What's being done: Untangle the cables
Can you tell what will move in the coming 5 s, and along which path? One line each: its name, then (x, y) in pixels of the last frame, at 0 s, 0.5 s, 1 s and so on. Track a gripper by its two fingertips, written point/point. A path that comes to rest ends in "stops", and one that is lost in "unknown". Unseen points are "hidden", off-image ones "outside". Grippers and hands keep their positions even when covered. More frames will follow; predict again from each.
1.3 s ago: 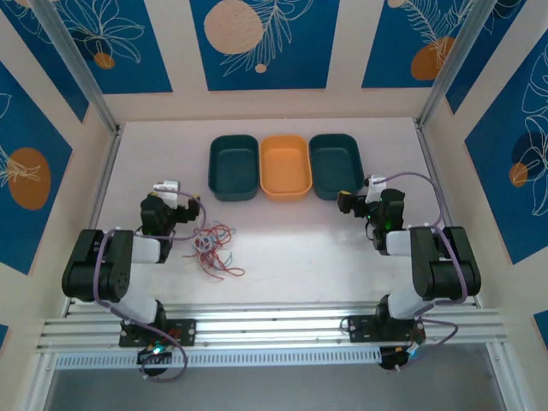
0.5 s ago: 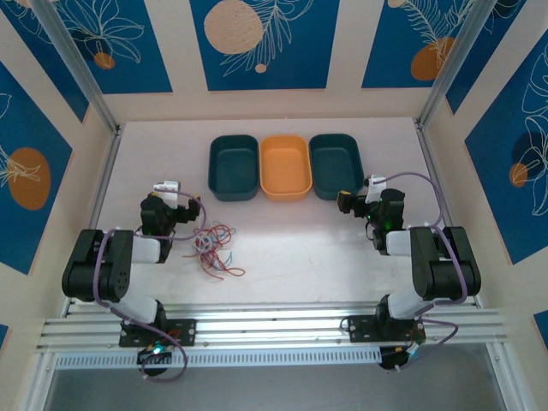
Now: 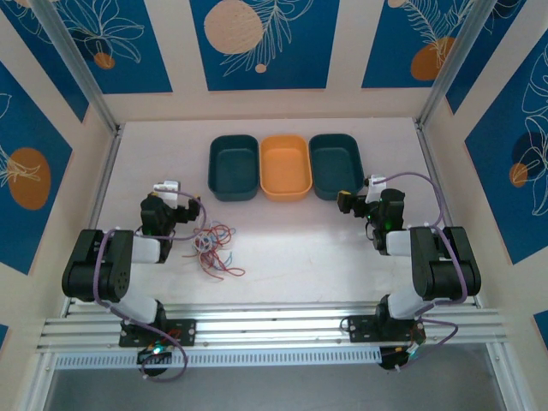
red cable: (218, 255) (218, 255) (218, 255) (219, 255) (223, 255) (227, 255) (238, 254) (253, 253) (251, 252) (265, 233) (272, 216)
red cable: (211, 245) (211, 245) (211, 245) (212, 245) (216, 244) (220, 243) (232, 239) (248, 235) (247, 235) (259, 235) (265, 239)
red cable: (214, 239) (214, 239) (214, 239) (215, 239) (218, 238) (222, 237) (234, 234) (252, 229) (250, 231) (260, 229) (267, 233)
red cable: (205, 248) (205, 248) (205, 248) (206, 248) (210, 248) (213, 248) (224, 246) (239, 243) (235, 245) (246, 250) (252, 256)
blue cable: (211, 246) (211, 246) (211, 246) (212, 246) (217, 245) (221, 244) (233, 242) (250, 239) (250, 239) (259, 237) (268, 242)
white cable: (208, 240) (208, 240) (208, 240) (209, 240) (213, 239) (217, 239) (228, 237) (245, 235) (245, 235) (253, 235) (258, 238)
robot's left gripper: (165, 193)/(194, 196) (165, 194)/(194, 196) (143, 185)/(174, 181) (164, 225)/(187, 212) (182, 252)/(200, 239) (203, 251)/(215, 246) (227, 237)/(237, 234) (232, 231)/(245, 227) (216, 229)/(240, 223) (218, 230)/(246, 225) (223, 230)/(250, 226)
robot's right gripper: (345, 192)/(371, 190) (346, 192)/(373, 191) (350, 179)/(381, 180) (298, 212)/(327, 206) (242, 265)/(259, 250) (235, 277)/(246, 265) (263, 257)/(268, 254) (269, 255)/(279, 251) (276, 261)/(277, 260) (281, 239)/(281, 239) (283, 221)/(283, 221)

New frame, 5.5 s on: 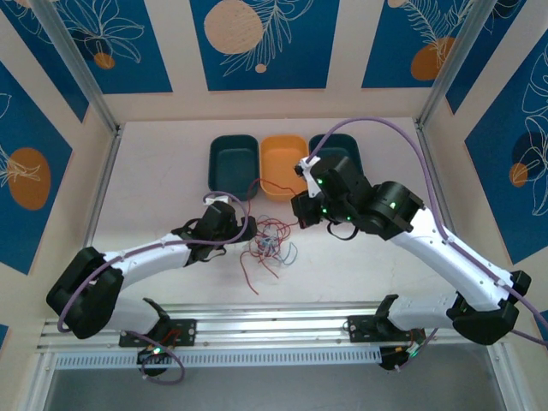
red cable: (278, 199) (311, 155) (338, 122) (343, 132) (337, 149) (333, 161) (335, 165) (336, 169) stops
robot's left gripper: (223, 229)/(251, 225) (222, 224)/(249, 218) (220, 213)/(248, 205) (222, 208)/(250, 200) (222, 208)/(251, 200) (223, 209)/(251, 200) (225, 210)/(252, 201) (224, 210)/(252, 201) (223, 219)/(251, 210) (216, 240)/(241, 227) (204, 240)/(228, 223)
robot's right gripper: (296, 202)/(296, 202) (327, 154)/(327, 154) (355, 123)/(356, 123) (361, 127)/(362, 127) (352, 155)/(352, 155) (340, 167)/(341, 167) (340, 174)/(344, 175) (343, 166)/(358, 171) (309, 200)/(321, 201) (278, 224)/(287, 221) (263, 226)/(274, 219)

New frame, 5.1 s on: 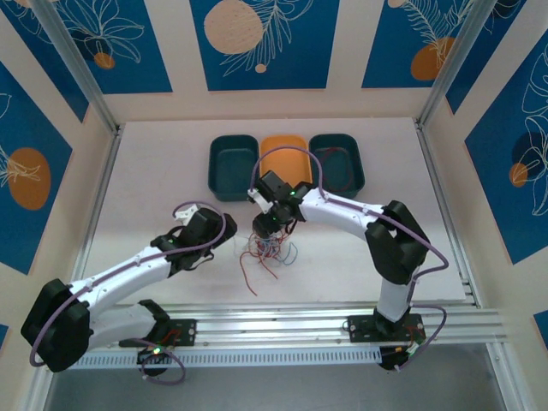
red cable: (269, 241) (269, 241) (268, 239) (266, 236) (272, 229) (279, 221) (286, 215) (288, 215) (288, 215) (288, 211) (290, 204)
red cable: (271, 235) (271, 235) (271, 234) (271, 233) (276, 229) (282, 227) (287, 228) (290, 231) (291, 234) stops
red cable: (256, 259) (256, 259) (256, 259) (255, 258) (261, 251) (268, 247) (273, 245) (275, 246) stops
blue cable: (274, 245) (274, 245) (274, 242) (273, 240) (278, 233) (283, 229) (288, 227) stops
white cable: (260, 241) (260, 241) (261, 242) (261, 243) (267, 239) (273, 237) (278, 237) (279, 240) (280, 243) stops
robot's left gripper: (203, 240)/(227, 223) (203, 241)/(227, 224) (207, 239)/(232, 223) (216, 234)/(241, 220) (228, 228)/(252, 215) (241, 216)/(262, 209) (259, 211)/(276, 210) (259, 215)/(272, 214) (263, 216)/(281, 216) (267, 218)/(284, 218) (258, 230)/(272, 230)
robot's right gripper: (262, 229)/(273, 220) (257, 228)/(268, 219) (263, 222)/(264, 221) (268, 208)/(269, 208) (276, 199)/(277, 199) (282, 193)/(282, 193) (285, 189)/(286, 189) (288, 192)/(289, 192) (293, 190)/(293, 190) (292, 192)/(292, 191) (295, 182)/(296, 182)

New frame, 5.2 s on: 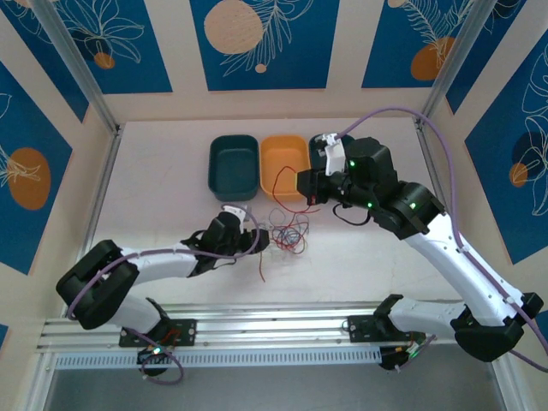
red cable: (292, 201) (297, 185) (308, 167) (321, 150) (328, 143) (331, 147) (334, 150) (337, 160) (334, 169) (332, 172) (334, 174)
robot's left gripper: (253, 235)/(267, 236) (239, 226)/(261, 229) (235, 216)/(261, 221) (228, 212)/(254, 216) (214, 215)/(242, 218) (212, 217)/(240, 220) stops
robot's right gripper: (296, 177)/(296, 177) (302, 158)/(302, 158) (300, 142)/(300, 142) (312, 106)/(313, 106) (335, 87)/(335, 87) (339, 82)/(339, 82) (338, 89)/(339, 89) (339, 132)/(340, 132) (336, 145)/(336, 145) (321, 156)/(321, 156) (330, 164)/(330, 164)

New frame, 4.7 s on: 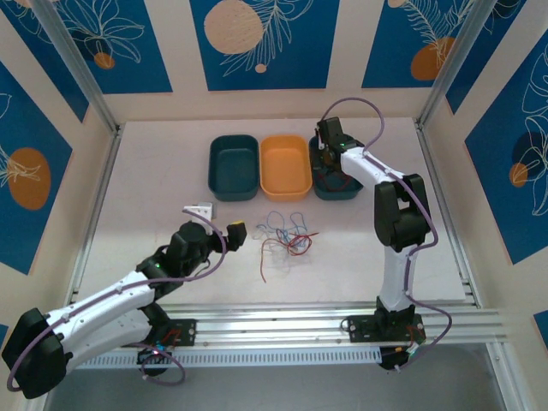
red cable: (297, 242) (297, 242) (297, 242) (297, 242) (297, 242) (297, 242) (299, 239) (301, 235) (300, 222) (294, 216) (293, 209)
blue cable: (285, 230) (285, 230) (285, 230) (286, 231) (286, 231) (287, 231) (287, 232) (287, 232) (286, 223) (280, 222) (275, 223)
robot's left gripper: (212, 220)/(241, 222) (203, 214)/(234, 216) (202, 212)/(233, 215) (211, 215)/(241, 218) (235, 211)/(264, 215) (249, 215)/(276, 220) (253, 224)/(275, 228) (246, 236)/(267, 238) (246, 230)/(268, 233) (240, 217)/(268, 220) (259, 215)/(284, 220)
robot's right gripper: (323, 158)/(323, 158) (329, 165)/(334, 165) (330, 151)/(344, 151) (321, 181)/(336, 184) (319, 221)/(333, 229) (313, 232)/(326, 240) (315, 235)/(318, 237) (311, 223)/(311, 224) (306, 207)/(307, 207) (296, 203)/(297, 203) (288, 204)/(288, 204)

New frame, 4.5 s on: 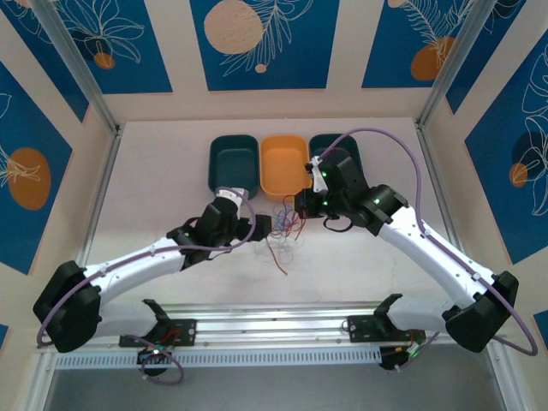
red cable: (294, 216) (293, 209) (291, 202) (290, 195) (294, 191) (296, 189) (299, 187) (314, 177) (331, 165) (338, 159) (337, 163)
red cable: (281, 241) (277, 241) (273, 242) stops
blue cable: (280, 222) (275, 223) (270, 223) (265, 224) stops
robot's left gripper: (240, 217)/(268, 220) (259, 215)/(284, 220) (252, 225)/(279, 227) (249, 233)/(271, 233) (245, 224)/(272, 227) (263, 212)/(282, 228) (284, 212)/(287, 214) (270, 222)/(270, 222) (242, 223)/(252, 227) (220, 226)/(248, 231) (211, 227)/(240, 231)
robot's right gripper: (296, 203)/(297, 203) (288, 203)/(288, 203) (292, 201)/(292, 201) (302, 184)/(303, 184) (304, 179)/(305, 179) (307, 176)/(308, 176) (307, 177)/(307, 177) (332, 165)/(332, 165) (341, 146)/(341, 146) (356, 133)/(356, 133) (348, 137)/(348, 137)

